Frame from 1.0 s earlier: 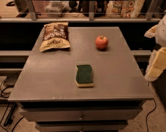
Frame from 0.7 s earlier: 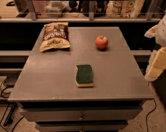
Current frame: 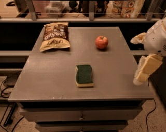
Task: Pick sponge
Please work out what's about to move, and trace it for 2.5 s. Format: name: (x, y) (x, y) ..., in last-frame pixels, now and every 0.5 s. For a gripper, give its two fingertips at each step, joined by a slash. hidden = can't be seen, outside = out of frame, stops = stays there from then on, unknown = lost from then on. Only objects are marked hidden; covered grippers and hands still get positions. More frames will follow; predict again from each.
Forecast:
green and yellow sponge: (85, 76) (85, 76) (85, 76) (85, 76) (84, 76) (85, 70)
robot gripper: (131, 41)/(137, 83) (113, 46)/(116, 87) (96, 53)/(96, 91) (89, 58)/(88, 94) (84, 64)/(83, 95) (85, 58)/(83, 83)

